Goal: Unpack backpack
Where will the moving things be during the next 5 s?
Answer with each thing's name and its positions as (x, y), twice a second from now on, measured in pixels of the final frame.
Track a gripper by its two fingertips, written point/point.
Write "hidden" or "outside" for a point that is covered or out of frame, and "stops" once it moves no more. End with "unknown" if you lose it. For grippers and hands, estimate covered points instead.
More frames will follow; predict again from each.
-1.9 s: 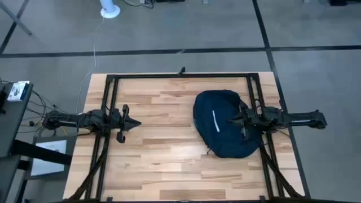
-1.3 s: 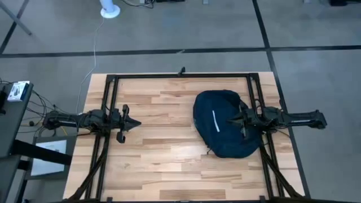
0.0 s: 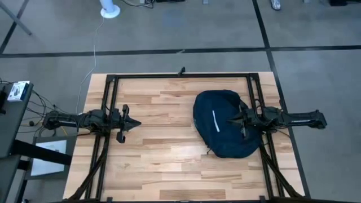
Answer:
navy blue backpack: (227, 125) (227, 125) (227, 125) (227, 125) (227, 125) (227, 125) (227, 125) (227, 124) (226, 121) (224, 119) (216, 115)
left gripper: (142, 123)/(142, 123) (142, 123)/(142, 123) (140, 121)/(140, 121) (132, 107)/(132, 108) (133, 93)/(133, 93) (145, 96)/(145, 97) (177, 109)/(177, 111) (204, 120)/(202, 127) (206, 121)/(205, 126) (208, 122)/(208, 125) (205, 120)/(205, 122)
right gripper: (227, 120)/(227, 121) (227, 120)/(227, 121) (230, 118)/(230, 119) (241, 106)/(241, 107) (246, 95)/(246, 96) (248, 100)/(248, 101) (249, 103)/(249, 104) stops

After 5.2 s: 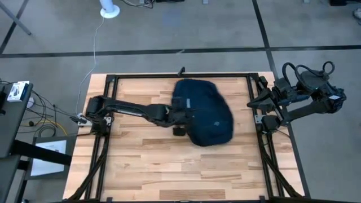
navy blue backpack: (202, 113) (170, 116) (183, 115) (187, 117) (187, 121) stops
left gripper: (195, 116)/(195, 118) (161, 127)/(161, 129) (178, 125)/(179, 126) (181, 127)/(181, 130) (170, 133)/(169, 140) (172, 144)/(170, 154) (168, 146)/(169, 157) (176, 148)/(177, 158) (188, 151)/(188, 158) (192, 150)/(192, 154) (193, 150)/(193, 152)
right gripper: (246, 104)/(246, 105) (246, 104)/(246, 105) (236, 110)/(236, 111) (226, 117)/(226, 120) (217, 125)/(220, 135) (205, 136)/(209, 146) (203, 140)/(206, 147) (202, 141)/(203, 145) (200, 140)/(201, 142) stops

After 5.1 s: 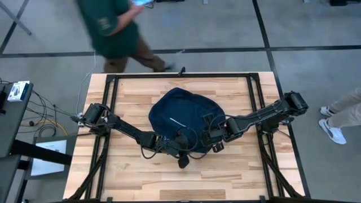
navy blue backpack: (187, 121) (187, 121) (187, 121) (187, 121) (187, 121) (187, 121) (187, 121) (187, 121) (188, 123) (192, 127) (195, 130)
left gripper: (193, 150)/(193, 151) (190, 150)/(190, 152) (185, 151)/(185, 154) (191, 149)/(191, 153) (192, 151)/(192, 152) (194, 152)/(194, 153) (191, 150)/(191, 152) (181, 147)/(181, 149) (172, 142)/(171, 146) (176, 146)/(174, 150) (178, 150)/(177, 153)
right gripper: (199, 140)/(200, 142) (199, 140)/(200, 142) (200, 140)/(200, 142) (199, 140)/(200, 142) (199, 140)/(200, 142) (199, 140)/(200, 142) (199, 141)/(200, 142) (200, 142)/(201, 144) (202, 143)/(203, 145) (206, 143)/(206, 145) (204, 145)/(204, 147)

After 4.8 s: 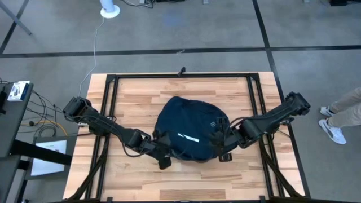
navy blue backpack: (195, 129) (196, 132) (197, 135) (198, 135) (199, 136) (201, 136) (205, 137) (205, 138) (208, 139) (211, 141) (210, 141)
left gripper: (178, 149)/(177, 152) (179, 152)/(177, 155) (179, 156)/(178, 158) (177, 155)/(175, 159) (175, 155)/(173, 160) (173, 155)/(171, 161) (177, 144)/(176, 151) (182, 155)/(179, 160) (192, 162)/(190, 165) (207, 171)/(206, 173) (206, 170)/(205, 172)
right gripper: (208, 143)/(209, 145) (197, 147)/(197, 150) (186, 152)/(186, 155) (189, 155)/(190, 158) (192, 158)/(193, 160) (196, 160)/(196, 162) (201, 158)/(202, 160) (205, 162)/(205, 166) (212, 177)/(212, 187) (212, 181)/(212, 191) (209, 181)/(209, 189)

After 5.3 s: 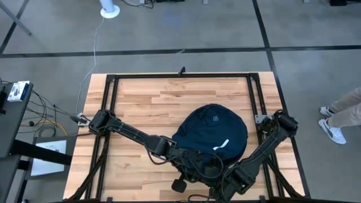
navy blue backpack: (210, 142) (209, 142) (211, 144) (214, 149) (216, 151) (218, 152) (220, 154) (220, 155) (223, 156) (226, 159) (229, 162)
left gripper: (206, 170)/(205, 172) (202, 168)/(201, 171) (195, 163)/(194, 166) (192, 155)/(190, 159) (192, 151)/(190, 156) (194, 158)/(191, 164) (192, 167)/(190, 171) (191, 168)/(189, 170) (194, 161)/(193, 164) (197, 159)/(196, 163) (201, 158)/(199, 166)
right gripper: (206, 182)/(208, 187) (202, 181)/(203, 185) (213, 183)/(214, 185) (225, 187)/(225, 189) (227, 190)/(227, 193) (221, 186)/(221, 192) (200, 178)/(201, 185) (193, 177)/(194, 181) (202, 183)/(203, 185) (215, 188)/(216, 190) (226, 191)/(227, 193)

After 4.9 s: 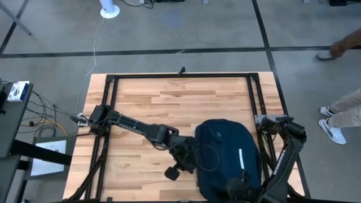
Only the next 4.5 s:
left gripper: (200, 160)/(197, 167) (207, 152)/(204, 159) (208, 142)/(206, 149) (208, 143)/(206, 148) (205, 145)/(204, 147) (204, 144)/(202, 146) (203, 143)/(202, 145) (204, 142)/(203, 145) (206, 143)/(205, 145) (208, 144)/(207, 146)
right gripper: (227, 191)/(227, 193) (225, 192)/(225, 194) (224, 191)/(225, 193) (224, 190)/(225, 192) (224, 188)/(225, 190) (226, 188)/(226, 190) (228, 188)/(229, 190) (226, 189)/(227, 191) (222, 189)/(223, 192) (218, 189)/(219, 192)

